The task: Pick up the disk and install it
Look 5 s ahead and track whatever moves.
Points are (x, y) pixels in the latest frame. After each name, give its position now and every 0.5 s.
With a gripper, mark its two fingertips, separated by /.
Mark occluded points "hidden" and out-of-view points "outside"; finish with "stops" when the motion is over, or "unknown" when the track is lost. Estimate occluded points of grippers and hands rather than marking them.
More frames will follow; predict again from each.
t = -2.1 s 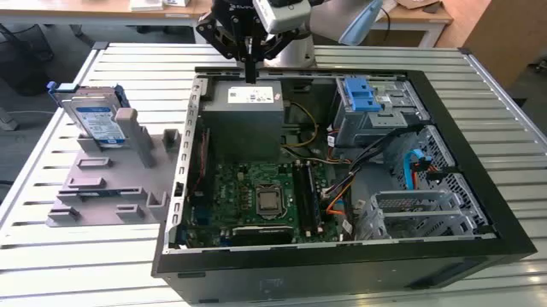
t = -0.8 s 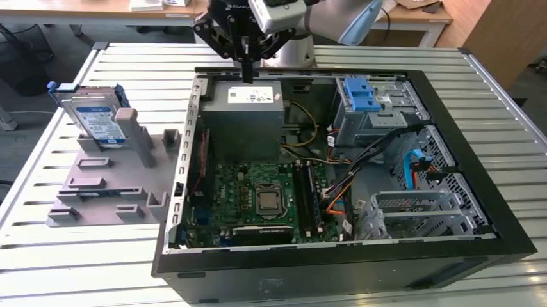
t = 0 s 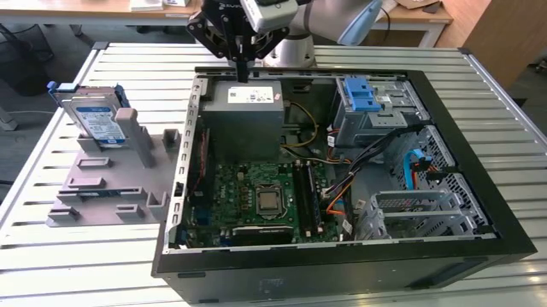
black robot gripper: (240, 81)/(245, 81) (236, 81)/(241, 81) (232, 81)/(237, 81) (230, 81)/(235, 81) (228, 81)/(233, 81) (227, 81)/(232, 81) (227, 81)/(232, 81) (225, 81)/(230, 81) stops

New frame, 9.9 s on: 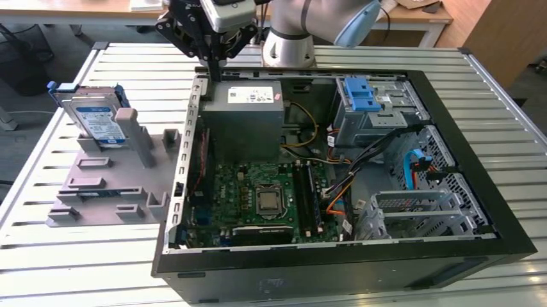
black robot gripper: (214, 81)/(219, 81) (212, 81)/(217, 81) (212, 81)/(217, 81) (211, 81)/(216, 81) (208, 81)/(213, 81) (205, 80)/(210, 80) (202, 80)/(207, 80) (200, 80)/(205, 80) (198, 80)/(204, 80) stops

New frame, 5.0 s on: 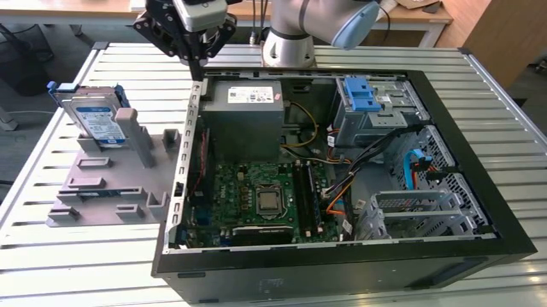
black robot gripper: (195, 80)/(200, 80) (194, 80)/(199, 80) (192, 80)/(198, 80) (191, 80)/(196, 80) (190, 79)/(195, 79) (187, 78)/(192, 78) (184, 77)/(189, 77) (181, 76)/(186, 76) (178, 76)/(183, 76) (175, 75)/(180, 75) (173, 76)/(178, 76)

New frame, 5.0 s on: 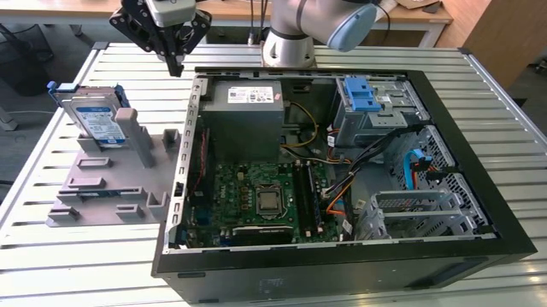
black robot gripper: (173, 76)/(178, 76) (171, 76)/(176, 76) (168, 76)/(173, 76) (163, 76)/(168, 76) (158, 76)/(163, 76) (154, 76)/(159, 76) (150, 76)/(155, 76) (146, 77)/(151, 77) (143, 77)/(148, 77) (139, 77)/(144, 77) (136, 77)/(141, 77)

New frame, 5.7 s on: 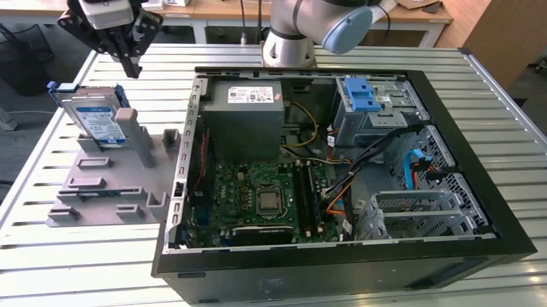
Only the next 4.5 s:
black robot gripper: (131, 77)/(136, 77) (127, 77)/(132, 77) (124, 78)/(129, 78) (120, 78)/(125, 78) (116, 78)/(121, 78) (112, 78)/(117, 78) (106, 78)/(112, 78) (101, 78)/(106, 78) (96, 78)/(101, 78) (92, 78)/(97, 78)

